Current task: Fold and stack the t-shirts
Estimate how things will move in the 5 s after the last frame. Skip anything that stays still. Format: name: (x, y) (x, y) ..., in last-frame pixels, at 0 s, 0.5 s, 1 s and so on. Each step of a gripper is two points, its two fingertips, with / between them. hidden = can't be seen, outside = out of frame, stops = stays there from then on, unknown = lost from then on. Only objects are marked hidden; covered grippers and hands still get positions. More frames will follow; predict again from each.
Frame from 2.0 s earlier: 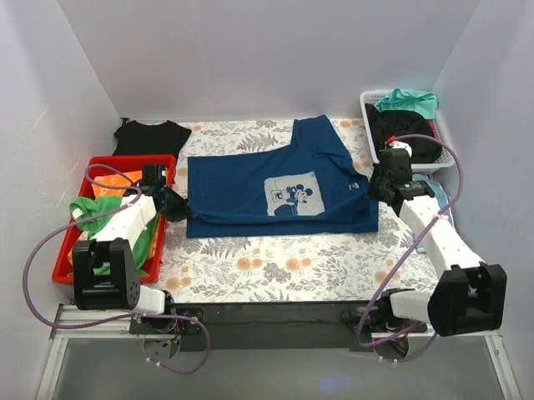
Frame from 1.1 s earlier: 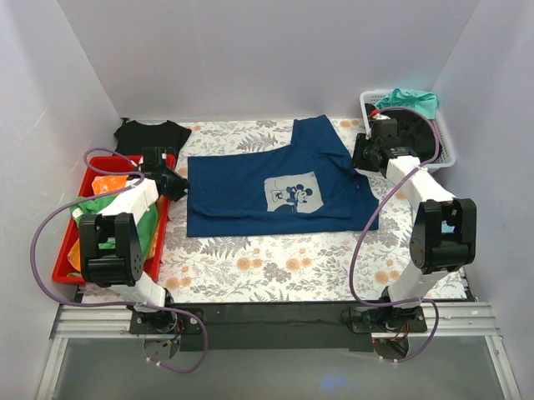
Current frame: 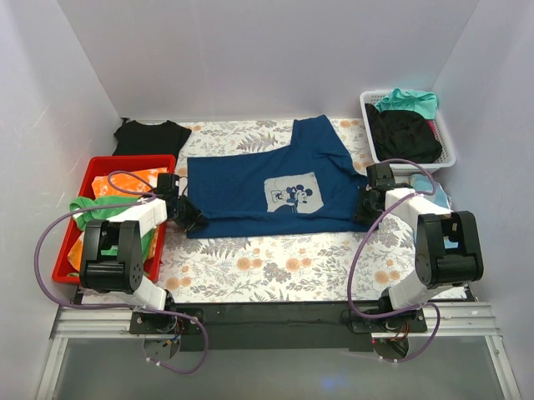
navy blue Mickey Mouse t-shirt: (285, 189) (293, 197) stops
robot's left gripper: (204, 226)/(207, 223) (200, 236)/(203, 233) (199, 243)/(202, 240) (198, 247)/(200, 244) (197, 247)/(200, 244) (197, 244)/(200, 242) (197, 240)/(199, 238) (196, 241)/(199, 238) (196, 234)/(199, 232) (200, 229)/(202, 227) (200, 230)/(202, 229)
robot's right gripper: (356, 220)/(362, 222) (367, 242)/(371, 243) (367, 240)/(371, 241) (353, 234)/(360, 237) (353, 234)/(356, 235) (351, 224)/(351, 224) (340, 205)/(340, 205) (323, 199)/(323, 199) (326, 197)/(333, 198) (341, 225)/(349, 226) (346, 237)/(353, 238)

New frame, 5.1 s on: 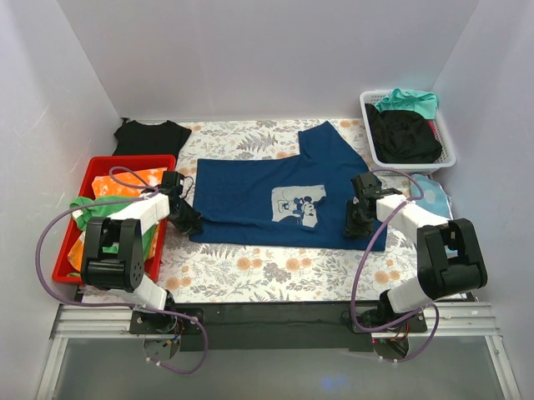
navy blue Mickey Mouse t-shirt: (293, 198) (292, 204) (295, 214) stops
robot's left gripper: (200, 232)/(202, 231) (198, 248)/(199, 246) (188, 216)/(201, 204) (192, 174)/(209, 163) (194, 175)/(206, 169) (201, 173)/(202, 172) (202, 174)/(203, 173) (202, 175)/(203, 175) (203, 180)/(204, 179) stops
robot's right gripper: (346, 238)/(353, 239) (347, 246)/(353, 247) (354, 241)/(361, 243) (351, 215)/(358, 217) (352, 219)/(358, 221) (352, 220)/(358, 222) (351, 204)/(357, 205) (337, 160)/(344, 160) (336, 124)/(345, 124) (337, 139)/(347, 139) (326, 136)/(337, 137)

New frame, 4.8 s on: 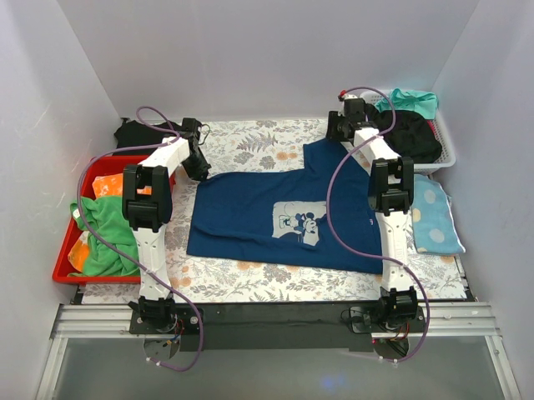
navy blue Mickey Mouse t-shirt: (295, 214) (295, 214) (295, 214) (295, 214) (295, 214) (295, 214) (295, 213) (293, 214) (291, 218) (290, 223) (290, 229)
robot's left gripper: (204, 181)/(205, 180) (205, 181)/(206, 180) (205, 177)/(207, 176) (206, 177)/(207, 176) (207, 177)/(208, 176) (206, 176)/(208, 176) (206, 167)/(207, 166) (198, 157)/(200, 156) (198, 173)/(199, 172) (191, 181)/(192, 180) (190, 206)/(191, 205)
robot's right gripper: (327, 136)/(339, 137) (329, 136)/(339, 136) (329, 136)/(338, 136) (332, 137)/(339, 138) (331, 138)/(332, 138) (333, 140)/(333, 140) (347, 123)/(347, 123) (352, 145)/(352, 145) (367, 168)/(367, 168) (382, 194)/(382, 194) (387, 213)/(387, 213)

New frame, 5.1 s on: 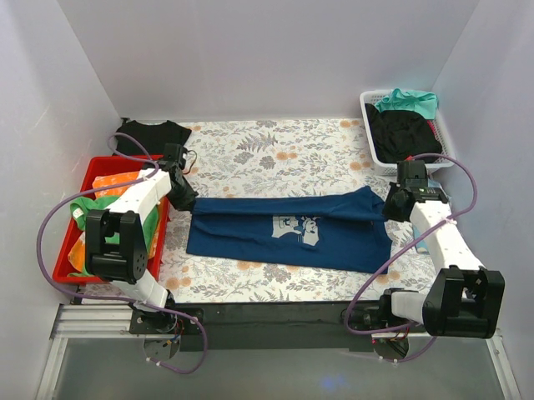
navy blue Mickey Mouse t-shirt: (290, 230) (290, 232) (290, 232) (290, 232) (290, 232) (290, 233) (290, 233) (290, 233) (290, 233) (290, 232) (290, 218)
robot's left gripper: (190, 209)/(191, 208) (189, 221)/(195, 217) (191, 214)/(202, 206) (202, 206)/(213, 199) (202, 208)/(214, 201) (202, 209)/(213, 202) (202, 209)/(213, 202) (203, 209)/(214, 202) (203, 208)/(214, 202) (202, 206)/(213, 200) (202, 195)/(213, 190)
robot's right gripper: (389, 216)/(389, 216) (390, 230)/(390, 230) (378, 231)/(386, 235) (358, 219)/(365, 221) (353, 208)/(361, 211) (348, 214)/(348, 214) (343, 213)/(343, 213) (339, 252)/(343, 253) (341, 246)/(352, 249) (351, 227)/(360, 230) (344, 197)/(350, 198)

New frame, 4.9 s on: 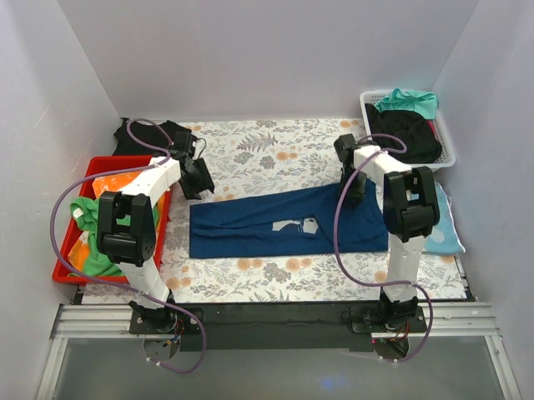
navy blue Mickey Mouse t-shirt: (291, 223) (281, 197) (281, 196) (281, 196) (281, 196) (281, 196) (281, 197) (281, 197) (281, 198) (281, 208) (281, 217)
robot's left gripper: (201, 198)/(213, 192) (209, 192)/(221, 187) (220, 193)/(230, 188) (208, 219)/(219, 214) (200, 229)/(210, 223) (199, 228)/(209, 221) (199, 226)/(208, 220) (197, 225)/(206, 219) (195, 217)/(205, 211) (195, 216)/(204, 210) (207, 193)/(216, 187)
robot's right gripper: (347, 205)/(354, 207) (313, 153)/(320, 154) (277, 141)/(286, 139) (233, 230)/(240, 224) (221, 243)/(226, 237) (233, 258)/(239, 252) (240, 260)/(245, 254) (221, 247)/(226, 241) (219, 261)/(223, 255) (228, 277)/(231, 270) (255, 277)/(258, 269)

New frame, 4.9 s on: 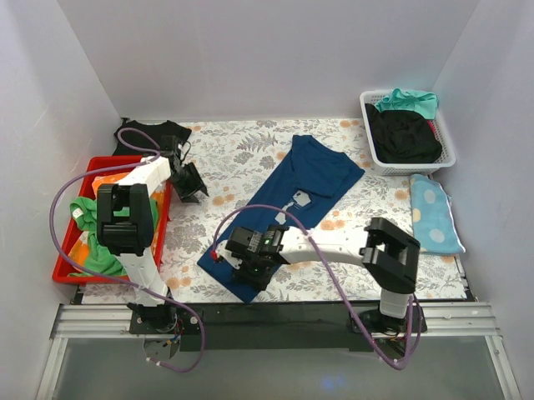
navy blue Mickey Mouse t-shirt: (281, 217) (281, 217) (281, 217) (278, 213) (254, 197) (239, 189) stops
robot's left gripper: (200, 201)/(209, 195) (275, 185)/(285, 183) (295, 171)/(303, 170) (296, 173)/(304, 170) (243, 152)/(251, 147) (227, 145)/(237, 139) (210, 189)/(221, 183) (205, 232)/(216, 226) (209, 247)/(219, 241) (208, 259)/(218, 253) (205, 264)/(214, 258)
robot's right gripper: (256, 289)/(258, 283) (283, 212)/(297, 207) (311, 217)/(325, 216) (316, 220)/(329, 220) (312, 231)/(324, 230) (297, 227)/(307, 225) (274, 243)/(283, 239) (265, 248)/(275, 243) (269, 254)/(275, 251) (274, 258)/(276, 257) (269, 257)/(275, 254)

